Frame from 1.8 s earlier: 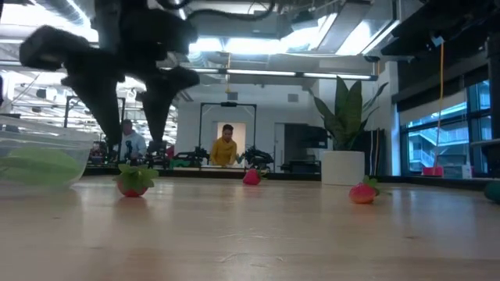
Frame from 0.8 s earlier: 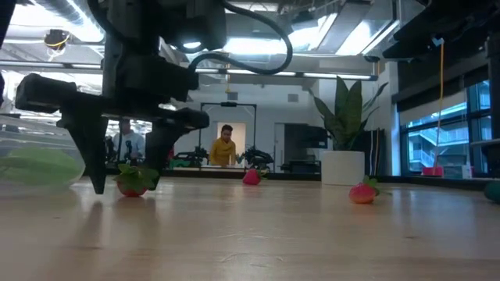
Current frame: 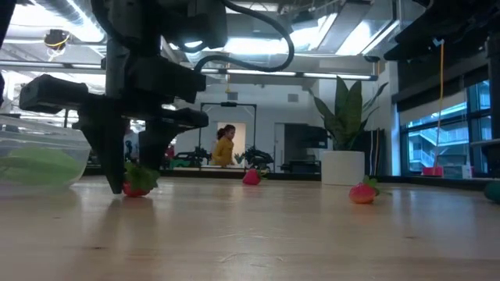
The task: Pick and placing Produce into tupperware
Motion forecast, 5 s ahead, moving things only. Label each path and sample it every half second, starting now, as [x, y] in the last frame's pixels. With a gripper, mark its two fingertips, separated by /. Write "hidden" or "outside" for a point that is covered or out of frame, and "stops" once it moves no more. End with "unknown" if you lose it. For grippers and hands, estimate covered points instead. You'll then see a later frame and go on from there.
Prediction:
large leafy strawberry: [138, 181] [154, 177] [187, 76] [53, 66] [36, 112] [25, 138] [22, 169] [27, 173] stops
robot's left gripper: [146, 189]/[120, 191] [159, 186]/[140, 188] [191, 88]/[184, 80] [52, 74]/[50, 67] [31, 105]/[28, 102] [31, 145]/[28, 143] [14, 144]/[8, 140] [90, 90]/[89, 70] [211, 22]/outside [222, 53]/[226, 36] [225, 51]/[228, 33]
robot's right gripper: [396, 41]/[384, 58] [396, 41]/[384, 58] [395, 39]/[383, 56] [388, 23]/[376, 41] [384, 12]/[372, 31] [384, 12]/[372, 31] [384, 12]/[372, 31] [383, 11]/[372, 30] stops

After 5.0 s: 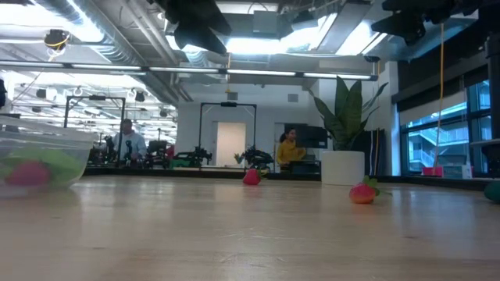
robot's left gripper: [225, 51]/[228, 33] [225, 47]/[226, 23] [245, 47]/[256, 17] [249, 44]/[261, 19] [246, 70]/[258, 54] [250, 134]/[255, 129] [247, 165]/[256, 163] [249, 168]/[261, 169] [252, 177]/[266, 178] stops
robot's right gripper: [382, 7]/[371, 28] [382, 8]/[371, 28] [383, 9]/[372, 29] [384, 12]/[372, 31] [384, 14]/[373, 33] [384, 14]/[373, 33] [387, 21]/[375, 39] [387, 22]/[375, 39] [390, 29]/[377, 44] stops

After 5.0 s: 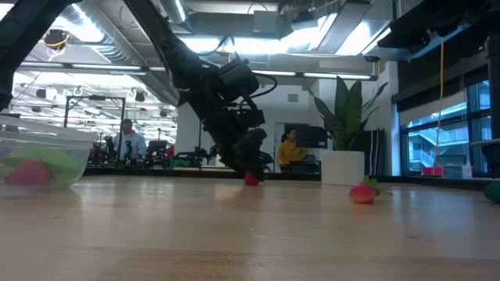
deep red strawberry: [252, 177] [252, 177] [252, 177] [251, 129] [189, 48] [95, 36] [18, 100] [11, 158] hidden hidden hidden
robot's left gripper: [253, 177]/[263, 178] [251, 182]/[261, 184] [253, 182]/[260, 183] [258, 159]/[264, 158] [217, 44]/[219, 30] [63, 55]/[67, 44] [24, 115]/[22, 111] [21, 133]/[18, 128] [61, 103]/[58, 92] outside [182, 6]/outside
robot's right gripper: [390, 29]/[377, 45] [390, 30]/[378, 45] [392, 33]/[379, 49] [392, 33]/[379, 49] [391, 32]/[379, 48] [384, 12]/[372, 31] [381, 4]/[370, 25] [381, 4]/[370, 25] [380, 0]/[370, 24] [378, 20]/[358, 45] [351, 77]/[334, 95]

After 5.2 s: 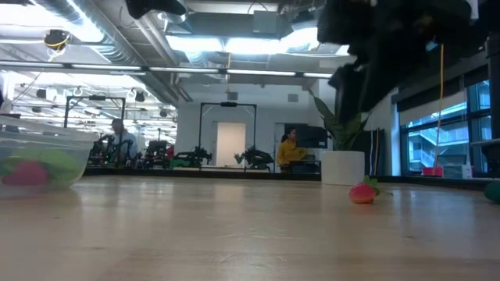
long-stemmed orange-red strawberry: [363, 193] [363, 193] [363, 193] [322, 151] [253, 81] [195, 57] [163, 116] [154, 169] [156, 178] [154, 183] [153, 186]
robot's left gripper: [183, 11]/outside [184, 14]/outside [184, 14]/outside [184, 14]/outside [184, 14]/outside [189, 2]/outside outside outside outside outside outside
robot's right gripper: [364, 112]/[341, 125] [377, 189]/[346, 186] [371, 208]/[348, 203] [366, 207]/[351, 204] [256, 106]/[249, 109] [188, 45]/[190, 51] [144, 110]/[148, 114] [141, 178]/[147, 178] [142, 180]/[147, 180] [141, 179]/[149, 179] [217, 45]/[213, 61]

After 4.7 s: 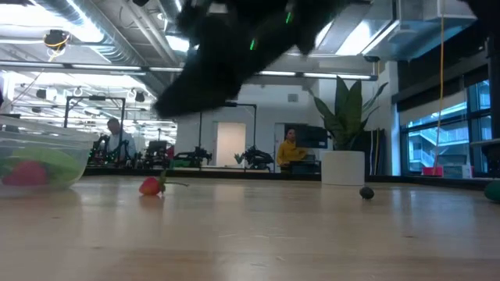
large leafy strawberry: [26, 173] [26, 173] [26, 173] [26, 173] [26, 173] [26, 173] [26, 173] [26, 173] [26, 173] [20, 175] [10, 177]
long-stemmed orange-red strawberry: [153, 186] [153, 186] [153, 186] [153, 186] [153, 186] [154, 186] [154, 186] [156, 158] [87, 94] [32, 120] [21, 163]
robot's left gripper: outside outside [154, 91]/[141, 82] [159, 163]/[145, 163] [160, 172]/[151, 171] [155, 192]/[145, 193] [154, 193]/[149, 193] [157, 169]/[152, 166] [96, 78]/[95, 68] [52, 102]/[52, 96] [34, 129]/[32, 125]
robot's right gripper: [152, 116]/[157, 124] [277, 71]/[271, 82] [350, 56]/[345, 75] [357, 21]/[351, 43] [359, 25]/[352, 45] [360, 26]/[352, 46] [360, 26]/[352, 46] [360, 26]/[352, 46] [359, 25]/[352, 46] [354, 15]/[347, 36] [354, 13]/[347, 35]

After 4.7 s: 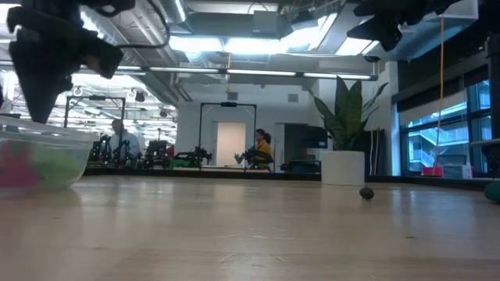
long-stemmed orange-red strawberry: [16, 155] [25, 169] stops
small dark blueberry: [366, 193] [366, 193] [366, 193] [366, 193] [366, 193] [363, 189] [353, 181] [343, 173] hidden hidden hidden
robot's left gripper: [40, 125]/[38, 120] [62, 105]/[61, 99] outside outside outside stops
robot's right gripper: [354, 14]/[347, 35] [350, 2]/[343, 25] outside [364, 114]/[348, 122] [371, 170]/[352, 172] [373, 205]/[354, 202] [367, 205]/[357, 203] [362, 200]/[357, 200] [230, 45]/[229, 49] [173, 98]/[175, 101] [168, 176]/[170, 177]

